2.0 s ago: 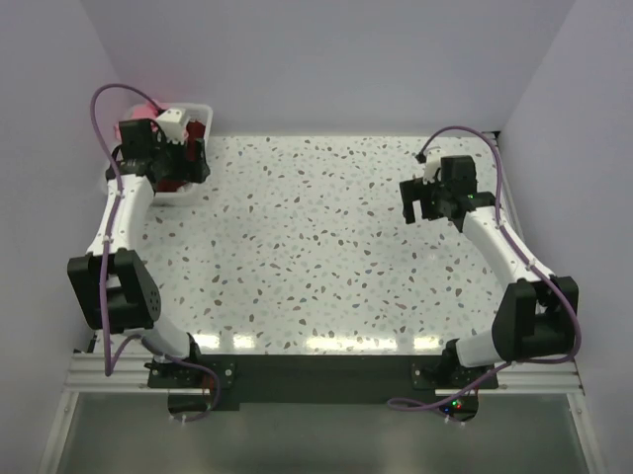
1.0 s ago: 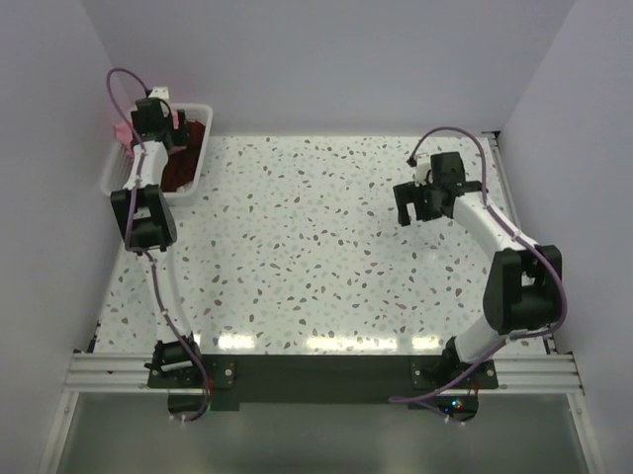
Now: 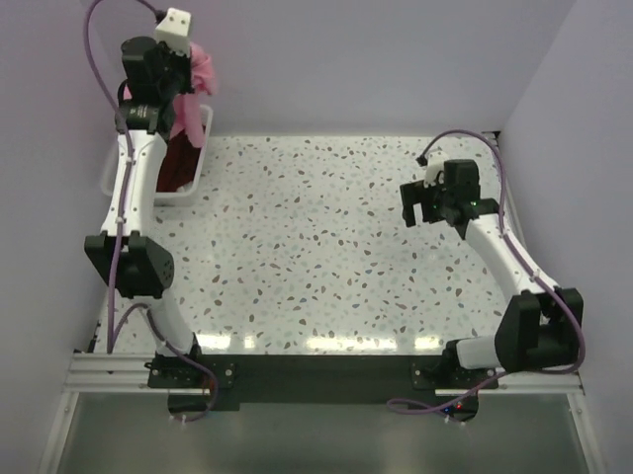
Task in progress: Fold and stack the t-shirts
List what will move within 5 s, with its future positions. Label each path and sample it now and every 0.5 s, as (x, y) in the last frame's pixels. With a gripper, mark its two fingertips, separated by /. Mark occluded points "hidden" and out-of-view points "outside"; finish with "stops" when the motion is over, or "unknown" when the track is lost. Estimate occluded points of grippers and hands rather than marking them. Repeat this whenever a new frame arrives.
pink t-shirt: (180, 94) (329, 169) (337, 221) (339, 243) (338, 243) (336, 242) (337, 241) (338, 232) (326, 247) stops
robot's left gripper: (187, 65)/(188, 65) (248, 112)/(275, 122) (247, 214)/(266, 228) (297, 244)/(305, 262) (272, 210)/(288, 223) (279, 208)/(295, 222) (327, 194)/(342, 218) (287, 191)/(287, 191) (234, 280)/(241, 296) (256, 208)/(267, 220) (243, 228)/(256, 240)
robot's right gripper: (403, 215)/(435, 206) (403, 215)/(434, 202) (401, 251)/(425, 233) (395, 274)/(409, 261) (400, 272)/(400, 272) (407, 250)/(407, 250) (409, 249)/(409, 249) (430, 231)/(430, 231) (440, 284)/(440, 284) stops

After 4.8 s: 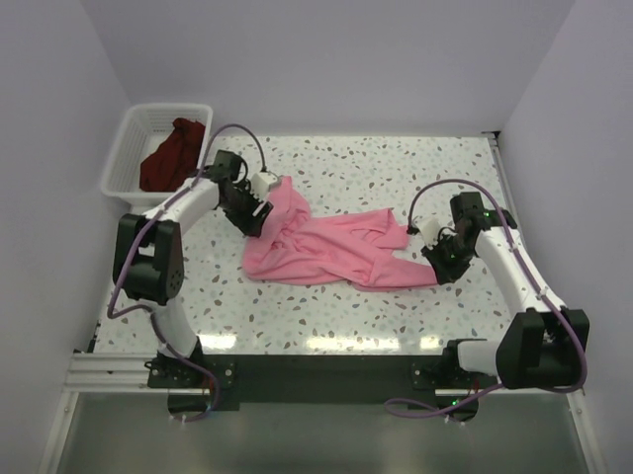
pink t-shirt: (326, 247) (326, 247) (326, 247) (326, 247) (316, 256) (310, 261) (310, 261) (310, 261) (311, 259) (322, 233) (336, 198)
robot's left gripper: (247, 222)/(260, 235) (241, 238)/(241, 238) (259, 234)/(266, 245) (263, 244)/(265, 247) (211, 246)/(211, 246) (196, 270)/(202, 283) (219, 258)/(223, 270) (227, 262)/(230, 273) (228, 263)/(228, 263) (208, 177)/(208, 177) (180, 92)/(180, 92)
robot's right gripper: (439, 282)/(439, 282) (439, 280)/(439, 280) (439, 276)/(439, 276) (439, 275)/(439, 275) (445, 269)/(445, 268) (447, 292)/(447, 292) (446, 292)/(446, 292) (446, 290)/(446, 290) (445, 286)/(445, 286) (447, 209)/(448, 209) (475, 113)/(475, 113)

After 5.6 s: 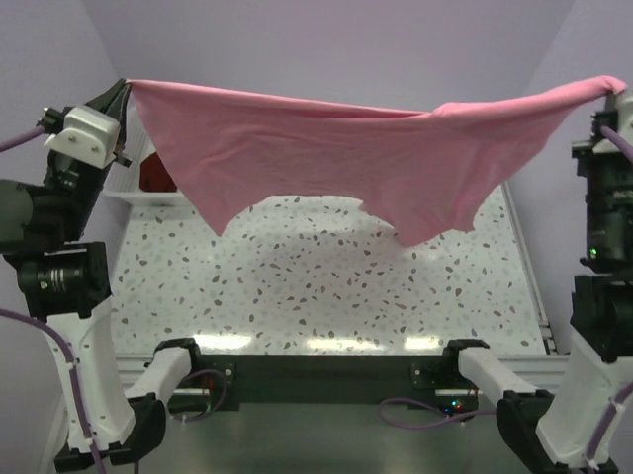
pink t-shirt: (354, 153) (351, 215) (327, 266) (328, 259) (328, 260) (327, 267) stops
robot's left gripper: (125, 78)/(125, 78) (115, 66)/(115, 66) (214, 158)/(214, 158) (233, 162)/(233, 162) (234, 164)/(234, 164) (220, 182)/(220, 182) (220, 219)/(220, 219) (219, 216)/(219, 216) (219, 213)/(219, 213) (219, 218)/(219, 221) (269, 204)/(269, 213)
robot's right gripper: (615, 85)/(615, 85) (627, 54)/(628, 54) (444, 135)/(444, 135) (408, 160)/(408, 160) (418, 154)/(418, 154) (427, 192)/(428, 192) (423, 244)/(423, 244) (421, 232)/(421, 231) (425, 232)/(425, 232) (425, 250)/(425, 249) (413, 257)/(421, 245)

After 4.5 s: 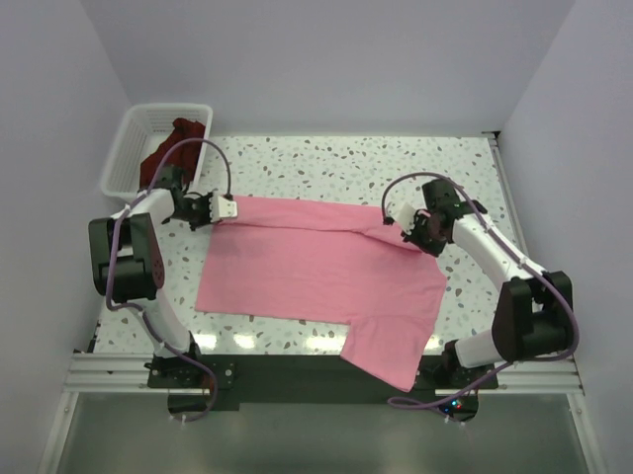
robot's left gripper: (219, 218)/(219, 222) (276, 204)/(276, 213) (281, 207)/(283, 213) (264, 200)/(267, 205) (260, 200)/(263, 205) (259, 200)/(262, 206) (259, 201)/(261, 206) (258, 200)/(261, 206) (258, 200)/(261, 207) (257, 201)/(261, 207) (249, 201)/(253, 205)
robot's right gripper: (425, 251)/(425, 250) (411, 253)/(419, 243) (391, 229)/(399, 224) (389, 227)/(394, 225) (385, 229)/(385, 229) (364, 261)/(366, 259) (381, 235)/(387, 228) (369, 253)/(375, 245) (368, 257)/(372, 251) (352, 253)/(353, 251) (368, 244)/(377, 237)

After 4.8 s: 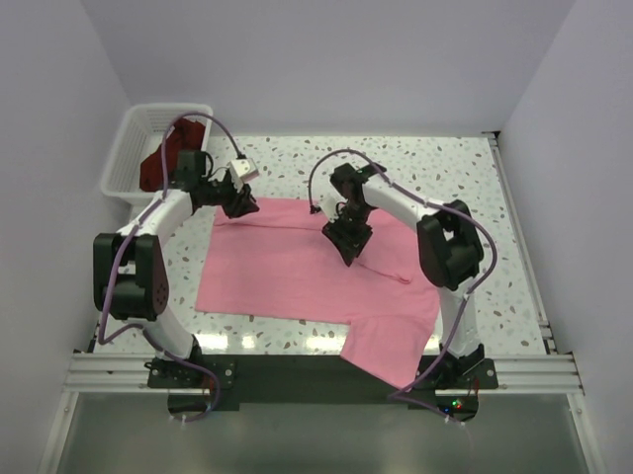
pink t-shirt: (327, 272) (327, 272) (331, 246) (334, 230) (334, 228) (334, 228) (334, 228) (334, 228) (335, 231) (336, 233) (335, 225)
robot's left gripper: (256, 202)/(259, 208) (243, 214)/(246, 218) (246, 206)/(250, 208) (248, 187)/(253, 191) (241, 206)/(248, 218) (235, 234)/(242, 249) (231, 242)/(237, 254) (224, 261)/(225, 269) (224, 268)/(224, 269) (222, 266)/(222, 266) (226, 238)/(226, 238)
robot's right gripper: (348, 264)/(355, 256) (400, 239)/(411, 232) (406, 221)/(417, 213) (402, 186)/(419, 174) (422, 252)/(430, 234) (425, 288)/(427, 280) (425, 289)/(425, 286) (425, 287)/(425, 287) (425, 288)/(425, 288) (428, 283)/(429, 282) (430, 251)/(430, 251)

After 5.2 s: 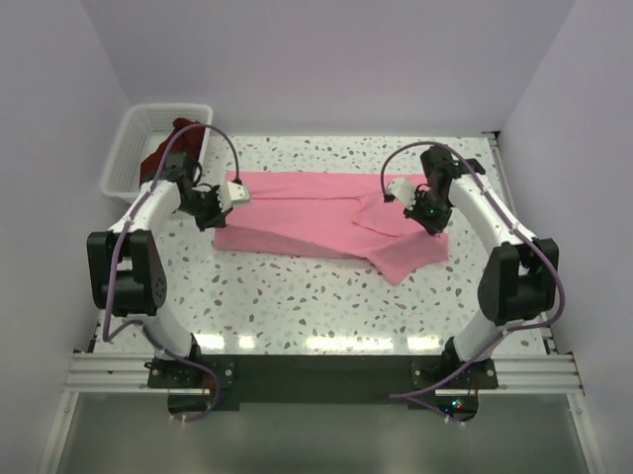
robot's left gripper: (226, 225)/(226, 225) (226, 220)/(226, 220) (226, 216)/(226, 216) (228, 214)/(228, 214) (228, 215)/(228, 215) (221, 203)/(226, 209) (225, 220)/(231, 225) (226, 227)/(229, 229) (224, 237)/(225, 238) (237, 226)/(243, 237) (358, 253)/(353, 266)
robot's right gripper: (430, 233)/(430, 233) (422, 213)/(422, 213) (429, 206)/(429, 206) (426, 210)/(426, 210) (425, 211)/(425, 211) (427, 210)/(435, 203) (442, 249)/(448, 247) (442, 252)/(442, 252) (443, 268)/(444, 268) (443, 259)/(450, 257) (435, 257)/(444, 257)

